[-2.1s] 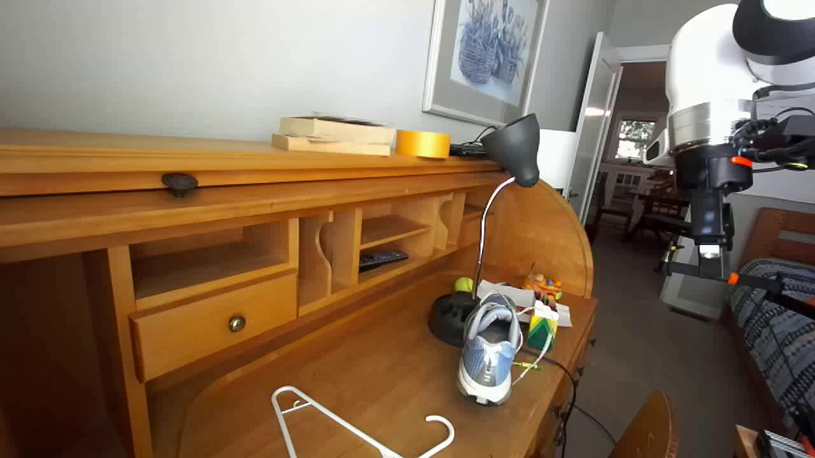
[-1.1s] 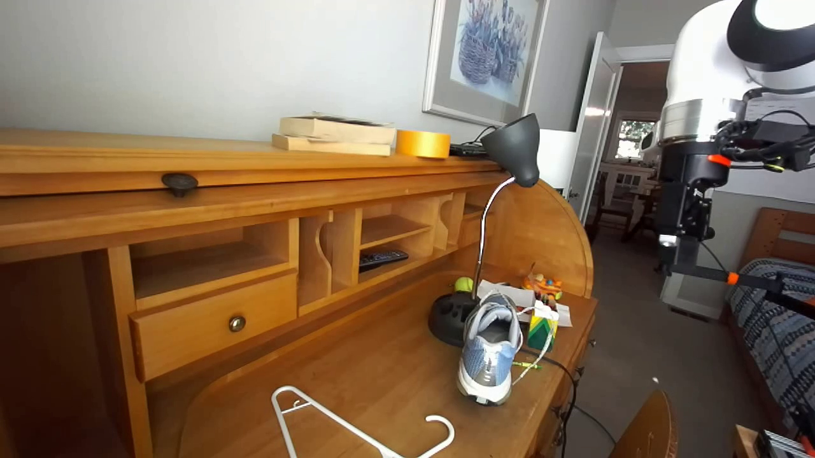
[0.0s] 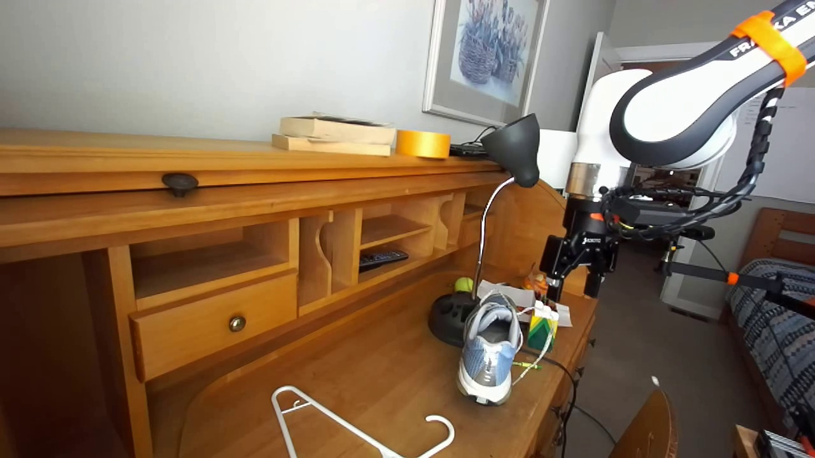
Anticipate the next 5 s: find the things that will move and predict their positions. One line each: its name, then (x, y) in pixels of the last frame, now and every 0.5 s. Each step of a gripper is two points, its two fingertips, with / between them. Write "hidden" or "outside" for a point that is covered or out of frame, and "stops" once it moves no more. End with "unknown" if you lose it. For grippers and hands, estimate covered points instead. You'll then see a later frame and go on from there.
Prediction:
blue and grey sneaker: (490, 347) (490, 347) (490, 347) (486, 344) (480, 340) (461, 323) (423, 327) (410, 366) (414, 352) (417, 363) (419, 369)
gripper: (589, 295)/(555, 300) (553, 308)/(518, 314) (536, 325)/(504, 331) (518, 324)/(507, 325) (509, 316)/(505, 317) (492, 300)/(488, 300) (455, 299)/(451, 299) (443, 333)/(440, 335) (443, 326)/(439, 327) (448, 308)/(427, 315) (473, 289)/(442, 294)

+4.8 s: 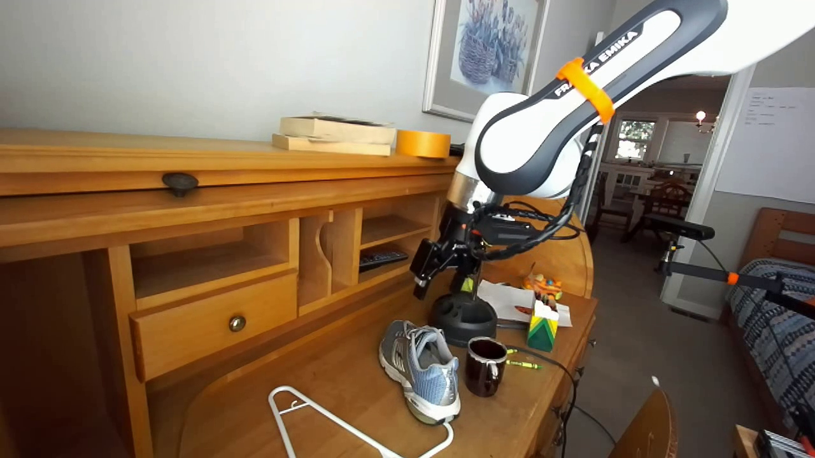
gripper: (453, 292)/(421, 298) (517, 296)/(492, 302) (562, 319)/(551, 334) (581, 324)/(575, 340) (582, 324)/(576, 340) (567, 327)/(564, 347) (554, 334)/(555, 357) (534, 336)/(533, 360) (523, 352)/(522, 371) (521, 363)/(520, 368) (522, 367)/(523, 369)

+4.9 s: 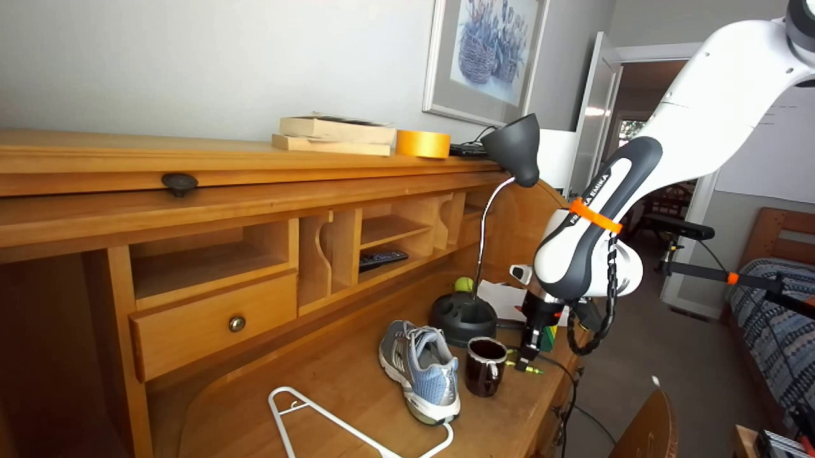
green crayon: (523, 368) (543, 361) (574, 342) (605, 327) (632, 307) (629, 289) (611, 286) (593, 287) (575, 291) (564, 297) (560, 298)
gripper: (521, 365)/(521, 368) (541, 360)/(541, 363) (571, 341)/(572, 344) (602, 325)/(604, 328) (629, 305)/(632, 307) (627, 287)/(630, 289) (609, 283)/(612, 285) (588, 286)/(591, 288) (576, 289)/(578, 292) (564, 294)/(567, 296) (559, 296)/(562, 299)

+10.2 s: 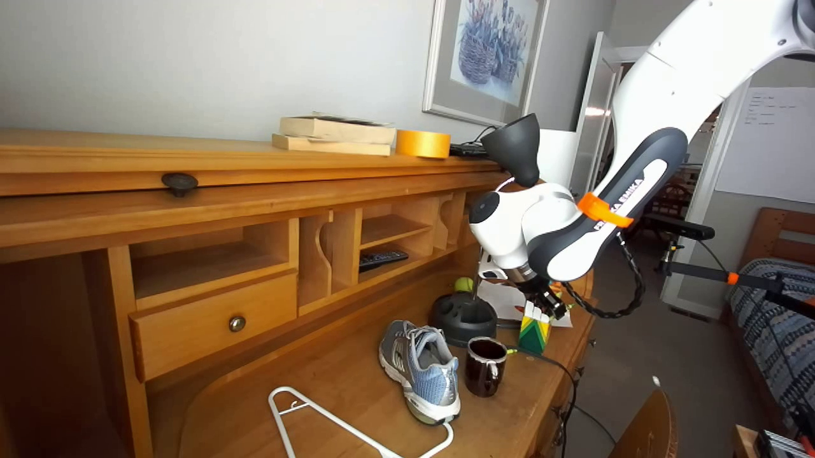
gripper: (547, 302)/(560, 314) (538, 294)/(562, 319) (539, 288)/(559, 315) (559, 292)/(570, 320) (577, 292)/(582, 321) (590, 285)/(587, 315) (585, 281)/(586, 308) (582, 291)/(580, 314) (579, 288)/(572, 305) (578, 294)/(568, 309) (570, 300)/(559, 313)

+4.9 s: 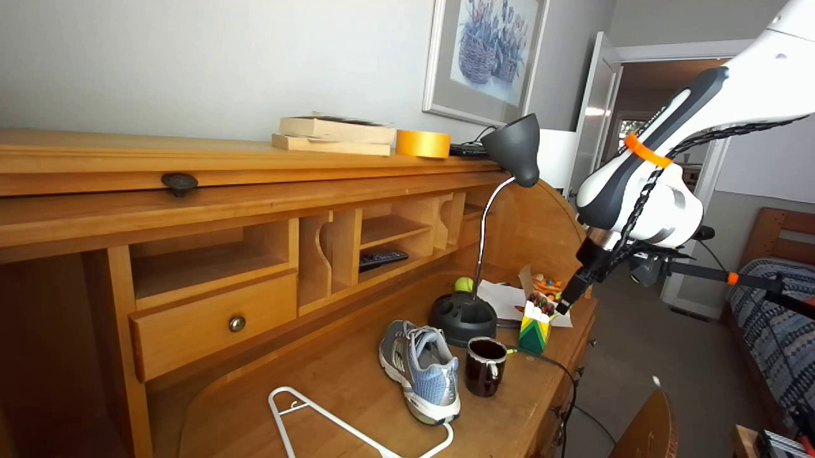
gripper: (572, 298)/(561, 312) (566, 306)/(555, 318) (567, 312)/(556, 324) (564, 313)/(553, 325) (562, 313)/(550, 325) (572, 313)/(559, 327) (574, 309)/(561, 324) (568, 306)/(555, 322) (566, 308)/(552, 323) (571, 310)/(556, 325) (575, 311)/(560, 326)

